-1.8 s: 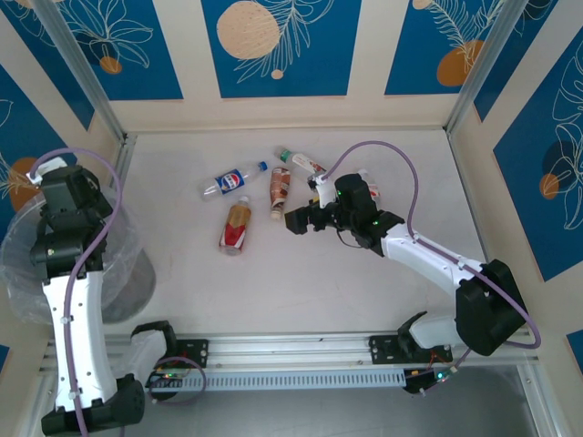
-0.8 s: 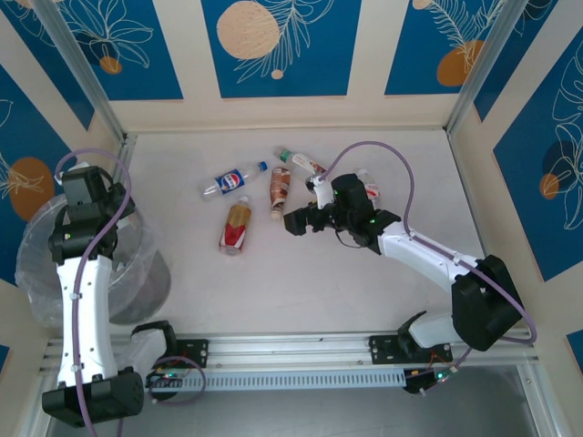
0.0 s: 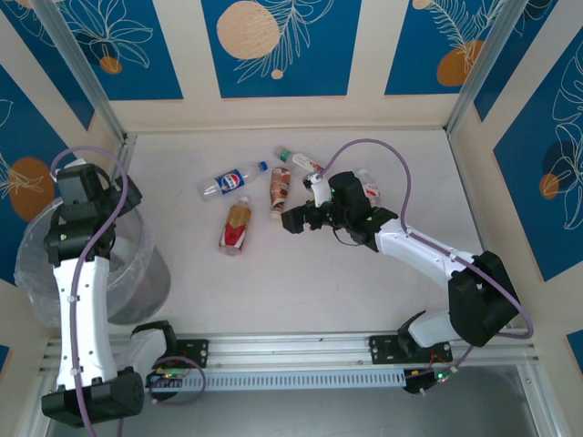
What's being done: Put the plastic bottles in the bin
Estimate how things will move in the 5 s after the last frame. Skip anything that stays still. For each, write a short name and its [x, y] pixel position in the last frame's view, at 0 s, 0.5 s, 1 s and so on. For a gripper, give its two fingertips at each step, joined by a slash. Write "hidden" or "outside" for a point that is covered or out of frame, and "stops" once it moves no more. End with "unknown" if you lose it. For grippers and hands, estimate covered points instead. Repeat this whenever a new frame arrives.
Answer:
clear bottle with green neck band: [304, 168] [304, 168] [304, 168] [304, 168] [304, 168] [304, 168] [304, 168] [307, 169] [314, 176] [319, 177] [304, 179]
robot's left gripper: [83, 208]/[121, 186] [101, 193]/[139, 176] [153, 174]/[192, 169] [183, 171]/[219, 171] [181, 176]/[216, 177] [190, 178]/[224, 180] [196, 177]/[229, 180] [198, 180]/[230, 183] [204, 180]/[236, 182] [221, 180]/[250, 179] [229, 181]/[258, 177]
robot's right gripper: [284, 213]/[309, 202] [287, 208]/[314, 200] [296, 200]/[325, 197] [318, 192]/[347, 197] [320, 178]/[346, 173] [313, 173]/[335, 164] [308, 183]/[326, 174] [313, 189]/[326, 181] [321, 196]/[335, 190] [321, 196]/[337, 195] [308, 201]/[324, 201]

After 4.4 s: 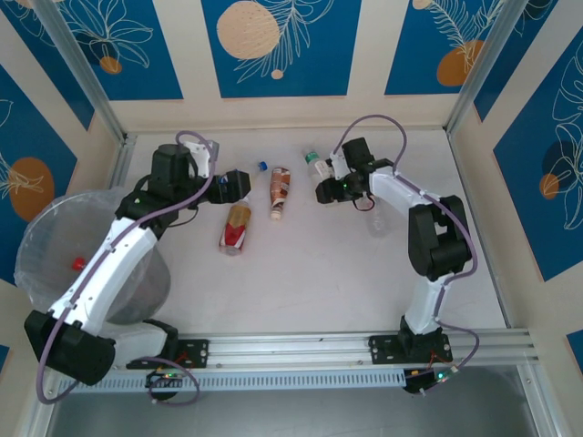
clear bottle with green neck band: [322, 177] [307, 179] [292, 181] [281, 183] [271, 189] [263, 194] [258, 198] [255, 201] [242, 203] [228, 203] [213, 204]
robot's left gripper: [218, 179]/[248, 179] [228, 181]/[256, 177] [238, 186]/[266, 182] [239, 185]/[267, 179] [245, 182]/[272, 173] [246, 162]/[263, 156] [249, 162]/[260, 157] [246, 164]/[257, 160] [243, 167]/[254, 164] [228, 163]/[240, 160] [193, 159]/[207, 155]
robot's right gripper: [322, 196]/[338, 194] [311, 200]/[327, 200] [293, 205]/[308, 204] [280, 208]/[294, 206] [269, 213]/[282, 209] [266, 220]/[278, 214] [260, 223]/[272, 217] [258, 230]/[277, 219] [268, 227]/[290, 213] [299, 198]/[328, 198] [306, 195]/[334, 202]

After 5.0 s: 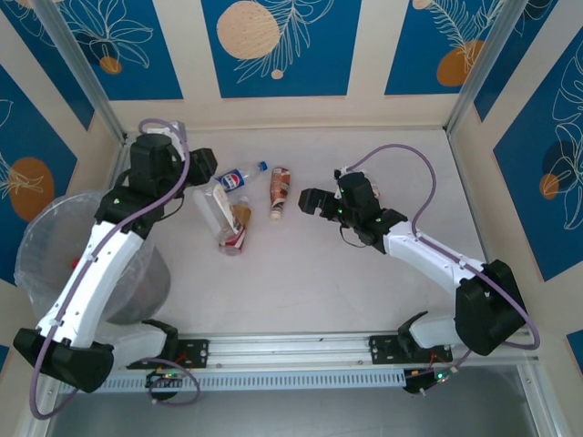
clear bottle with green neck band: [213, 204] [177, 194] [140, 184] hidden hidden hidden [108, 242] stops
robot's left gripper: [194, 159]/[208, 155] [148, 155]/[160, 147] [104, 148]/[117, 138] [18, 160]/[38, 147] [34, 180]/[54, 171] [54, 211]/[72, 203] [60, 217]/[102, 198] [77, 207]/[119, 188] [124, 181]/[164, 170] [195, 172]/[232, 174] [224, 182]/[259, 185]
robot's right gripper: [306, 195]/[334, 202] [300, 189]/[325, 196] [298, 190]/[323, 197] [296, 193]/[321, 199] [296, 196]/[321, 201] [296, 198]/[321, 202] [294, 201]/[319, 205] [297, 201]/[324, 206] [306, 201]/[334, 208] [315, 198]/[343, 207] [320, 201]/[348, 211]

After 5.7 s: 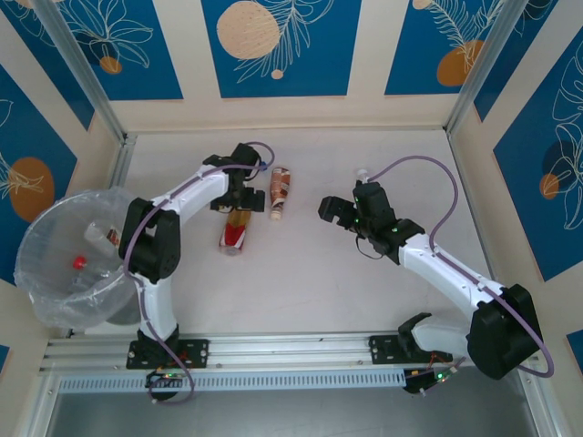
bottle with red and gold label: [235, 227] [236, 227] [237, 226] [239, 219] [240, 205] [232, 193] [220, 182] [189, 174] [141, 182] [103, 199] [85, 222]
robot's left gripper: [225, 205]/[256, 207] [232, 213]/[255, 216] [234, 214]/[255, 217] [236, 205]/[256, 208] [237, 193]/[257, 194] [235, 179]/[255, 180] [221, 168]/[241, 167] [182, 158]/[201, 153] [118, 164]/[144, 156] [67, 175]/[98, 164] [30, 208]/[64, 196]
robot's right gripper: [329, 204]/[357, 215] [329, 204]/[358, 215] [329, 204]/[358, 215] [329, 204]/[358, 215] [327, 205]/[356, 216] [325, 206]/[353, 217] [323, 206]/[351, 217] [319, 204]/[348, 214] [316, 205]/[344, 215] stops

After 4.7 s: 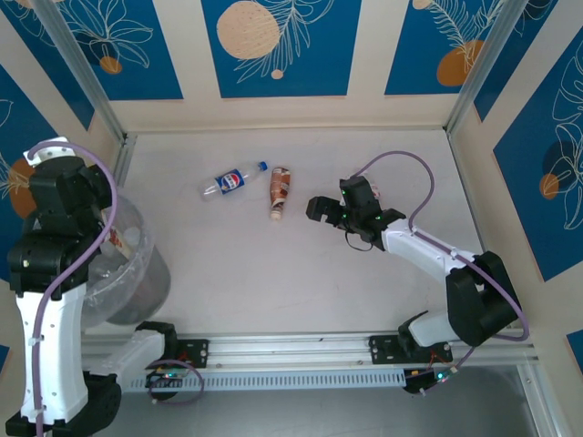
bottle with red and gold label: [89, 206] [82, 232] hidden hidden [103, 269] [103, 269] [103, 269] [103, 269] hidden hidden hidden
robot's left gripper: [49, 185]/[82, 173] [30, 217]/[62, 203] [37, 221]/[64, 206] [29, 238]/[67, 208] [43, 229]/[79, 199] [80, 202]/[119, 178] [155, 173]/[194, 167] [167, 173]/[204, 174] [173, 179]/[209, 181] stops
robot's right gripper: [315, 206]/[343, 215] [314, 203]/[341, 212] [315, 202]/[342, 211] [315, 202]/[343, 210] [315, 203]/[343, 211] [334, 196]/[365, 203] [357, 183]/[389, 185] [357, 176]/[387, 176] [356, 175]/[379, 172] [354, 178]/[371, 175] [358, 179]/[366, 177]

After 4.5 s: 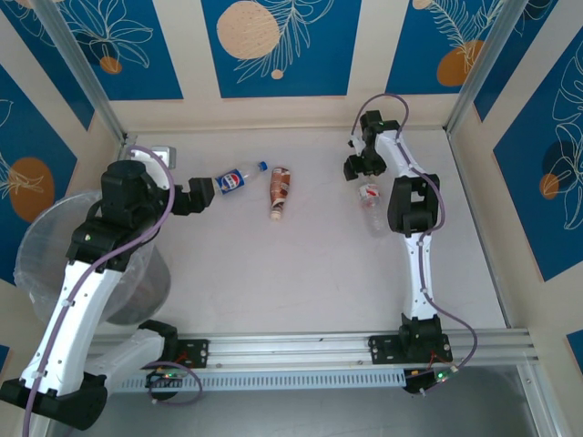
clear bottle with red and white label: [372, 203] [373, 198] [367, 195] [345, 200] [312, 215] [298, 219] [295, 221] [299, 218] [303, 214] stops
robot's left gripper: [170, 180]/[206, 181] [171, 181]/[207, 182] [176, 184]/[211, 184] [189, 181]/[222, 180] [233, 188]/[262, 192] [288, 194]/[311, 210] [298, 200]/[319, 214] [307, 202]/[323, 212] stops
robot's right gripper: [354, 178]/[371, 174] [358, 179]/[366, 177] [352, 161]/[361, 160] [337, 158]/[347, 159] [301, 169]/[310, 171] [300, 161]/[308, 165] [299, 165]/[307, 168] [307, 164]/[315, 167] [309, 160]/[325, 168] [315, 158]/[340, 173] [335, 153]/[357, 171]

